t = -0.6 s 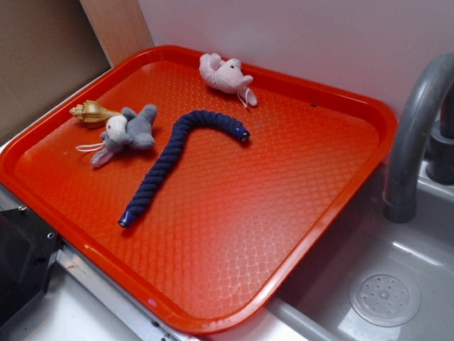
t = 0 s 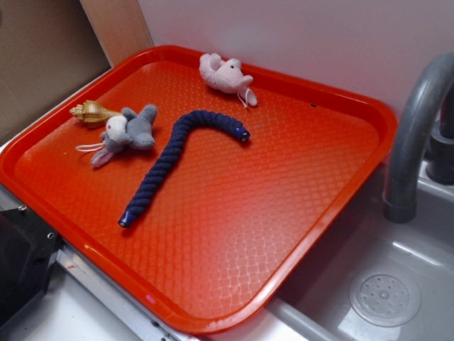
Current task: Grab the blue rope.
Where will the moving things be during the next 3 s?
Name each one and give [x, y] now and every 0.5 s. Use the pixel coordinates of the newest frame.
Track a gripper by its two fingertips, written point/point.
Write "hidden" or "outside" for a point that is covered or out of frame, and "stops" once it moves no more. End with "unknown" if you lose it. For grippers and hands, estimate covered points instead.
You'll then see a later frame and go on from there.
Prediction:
robot's right gripper: outside [54, 50]/[104, 61] [103, 114]/[149, 127] [130, 160]/[172, 177] [145, 174]/[178, 190] [151, 176]/[167, 183] [126, 134]/[140, 142]

